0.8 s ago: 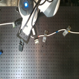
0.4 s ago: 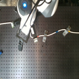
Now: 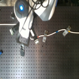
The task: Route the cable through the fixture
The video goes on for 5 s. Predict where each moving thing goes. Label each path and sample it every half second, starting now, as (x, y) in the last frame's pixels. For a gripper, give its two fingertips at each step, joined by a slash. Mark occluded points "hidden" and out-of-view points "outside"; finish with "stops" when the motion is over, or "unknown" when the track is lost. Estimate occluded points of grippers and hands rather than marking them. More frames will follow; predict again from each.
white cable with coloured bands: (38, 37) (38, 39) (38, 39) (38, 39) (39, 39) (38, 39) (38, 38) (38, 37) (38, 37) stops
robot's right gripper: (30, 25)/(30, 24) (31, 29)/(31, 29) (29, 29)/(29, 28) (27, 29)/(26, 28) (26, 31)/(25, 31) (25, 30)/(25, 29) (23, 29)/(22, 29) (22, 32)/(21, 31) (23, 33)/(23, 33) (24, 33)/(23, 33) (22, 35)/(22, 34)

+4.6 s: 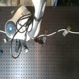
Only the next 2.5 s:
robot's right gripper: (24, 33)/(23, 33) (22, 35)/(22, 35) (24, 37)/(23, 36) (24, 37)/(24, 37) (23, 38)/(22, 37) (21, 37)/(20, 36)

